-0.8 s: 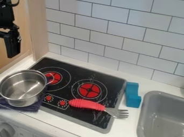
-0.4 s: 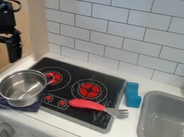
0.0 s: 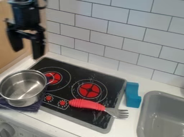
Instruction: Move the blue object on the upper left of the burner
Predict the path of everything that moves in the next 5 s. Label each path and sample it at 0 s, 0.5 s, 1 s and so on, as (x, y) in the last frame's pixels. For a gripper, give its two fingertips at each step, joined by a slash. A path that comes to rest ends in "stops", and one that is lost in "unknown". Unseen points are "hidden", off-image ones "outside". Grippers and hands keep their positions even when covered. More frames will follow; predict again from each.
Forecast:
blue arch block: (133, 95) (133, 95) (133, 95) (133, 95) (133, 95) (133, 95) (135, 96) (137, 96) (137, 93) (129, 77) (104, 67)
black robot gripper: (17, 51)/(36, 59) (56, 63)/(77, 72) (95, 76)/(118, 86) (115, 85)/(139, 95) (122, 91)/(147, 101) (124, 95)/(149, 105) (125, 98)/(147, 107) (127, 100)/(145, 108) (127, 97)/(145, 104) (120, 83)/(137, 87) (96, 73)/(112, 74)

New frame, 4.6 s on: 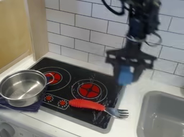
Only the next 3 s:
blue arch block: (126, 73) (98, 65) (71, 58) (56, 60) (54, 63) stops
black robot gripper: (117, 78)/(134, 82) (91, 71)/(106, 73) (64, 64)/(79, 63) (49, 65)/(63, 64) (48, 68)/(62, 67) (46, 68)/(64, 66) (45, 68)/(65, 65)

